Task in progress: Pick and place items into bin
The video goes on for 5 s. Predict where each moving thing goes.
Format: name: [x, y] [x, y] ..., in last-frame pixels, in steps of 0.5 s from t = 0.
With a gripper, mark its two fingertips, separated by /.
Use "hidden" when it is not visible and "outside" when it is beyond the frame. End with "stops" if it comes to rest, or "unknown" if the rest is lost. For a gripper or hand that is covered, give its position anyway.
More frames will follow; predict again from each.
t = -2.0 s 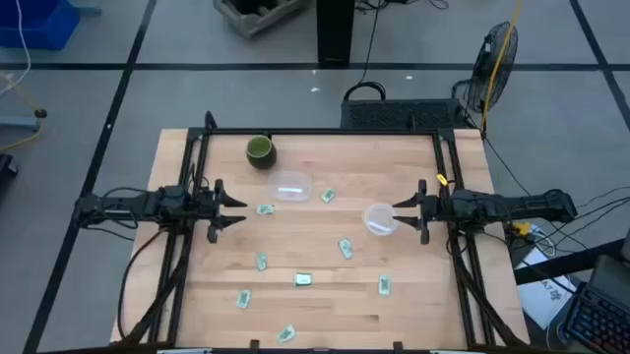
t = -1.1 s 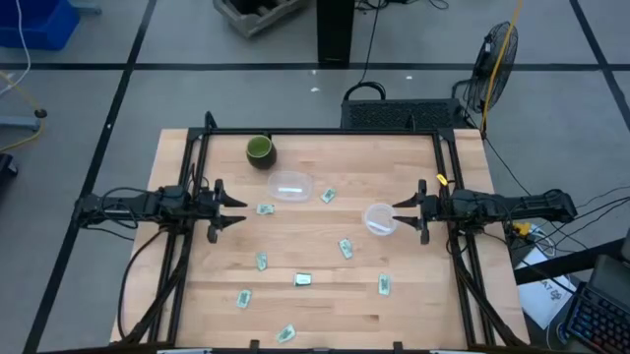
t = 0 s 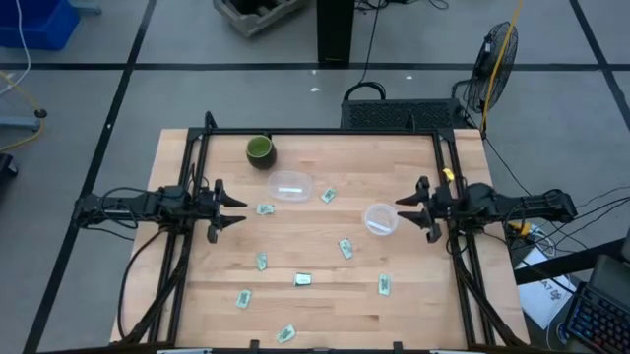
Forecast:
small green packet: [328, 196] [328, 196] [328, 196] [328, 196] [328, 196] [328, 196] [328, 196] [329, 197] [330, 201] [340, 206] [357, 211]
robot's right gripper: [399, 212]/[397, 203] [404, 197]/[402, 188] [354, 210]/[356, 201] [334, 189]/[338, 182] [329, 188]/[333, 184] [331, 190]/[336, 186] [331, 192]/[334, 189] [331, 191]/[332, 190] [330, 193]/[330, 193] [338, 200]/[338, 200] [366, 202]/[366, 202]

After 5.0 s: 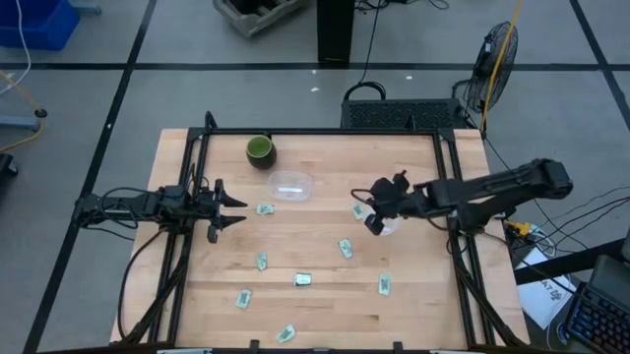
small green packet: [357, 211] [357, 211] [357, 211] [357, 211] [357, 212] [355, 211] [358, 206] [369, 209] [372, 215] [375, 220] [378, 220]
robot's right gripper: [366, 202]/[366, 202] [353, 202]/[355, 200] [354, 196]/[360, 189] [354, 204]/[359, 198] [354, 209]/[358, 203] [353, 206]/[353, 205] [355, 197]/[355, 197] [373, 205]/[373, 205] [380, 214]/[381, 213] [371, 221]/[374, 216] [353, 252]/[353, 244]

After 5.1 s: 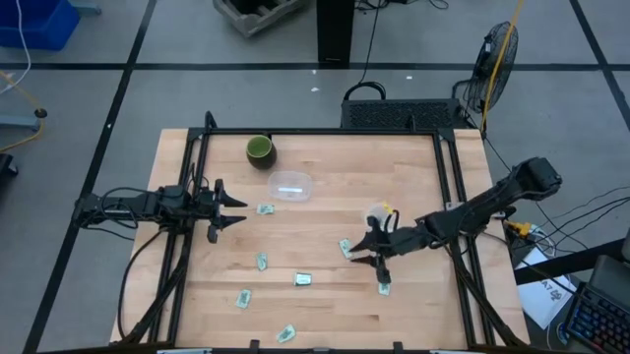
small green packet: [345, 248] [345, 248] [345, 248] [345, 247] [343, 245] [349, 237] [359, 226] [369, 218] [377, 223] stops
robot's right gripper: [351, 260]/[350, 252] [351, 255]/[351, 247] [346, 262]/[345, 254] [349, 259]/[348, 252] [347, 252]/[347, 249] [342, 246]/[342, 246] [356, 221]/[356, 221] [371, 218]/[371, 218] [382, 221]/[382, 221] [380, 224]/[382, 222] [359, 256]/[362, 246]

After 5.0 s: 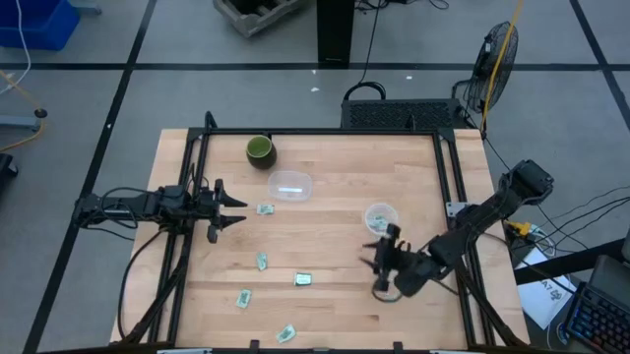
small green packet: [384, 285] [384, 285] [384, 283] [381, 281] [378, 278] [376, 278] [373, 264] [370, 242] [366, 220] [375, 222] [379, 222]
robot's right gripper: [359, 256]/[362, 246] [380, 305]/[379, 294] [388, 305]/[386, 294] [384, 296]/[383, 286] [382, 291]/[381, 285] [381, 288]/[381, 287] [374, 284]/[374, 284] [369, 261]/[369, 260] [367, 227]/[367, 227] [376, 224]/[377, 224] [367, 237]/[371, 230]

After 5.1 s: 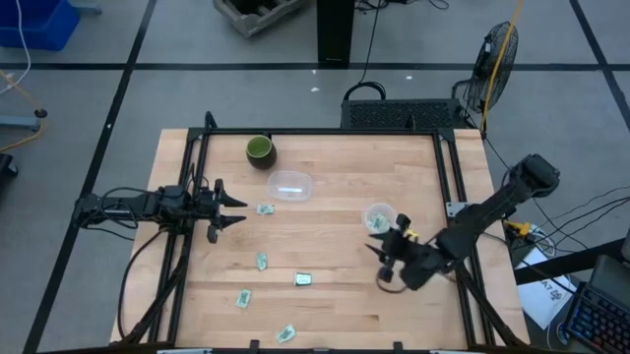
robot's left gripper: [247, 205]/[246, 217] [247, 206]/[246, 217] [247, 206]/[246, 217] [247, 206]/[246, 217] [247, 205]/[246, 217] [247, 206]/[246, 217] [246, 199]/[246, 211] [233, 171]/[232, 178] [244, 197]/[239, 204] [271, 220]/[272, 225] [271, 220]/[273, 226]
robot's right gripper: [366, 244]/[369, 236] [388, 258]/[386, 249] [412, 249]/[408, 242] [412, 248]/[409, 241] [407, 238]/[405, 231] stops

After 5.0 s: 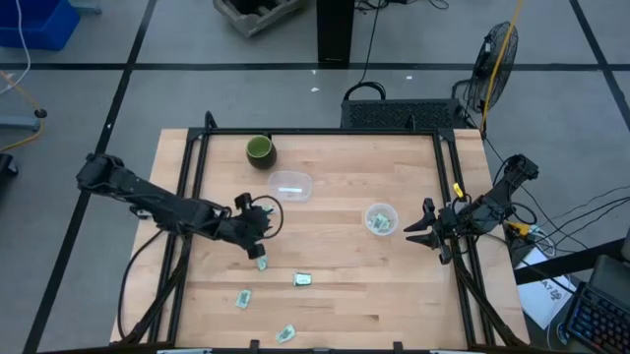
robot's left gripper: [271, 220]/[273, 226] [269, 217]/[270, 223] [270, 209]/[271, 214] [270, 210]/[271, 215] [269, 213]/[270, 218] [269, 214]/[269, 220] [269, 210]/[270, 216] [268, 204]/[271, 216] [268, 204]/[270, 214] [270, 211]/[270, 212] [284, 226]/[284, 226]

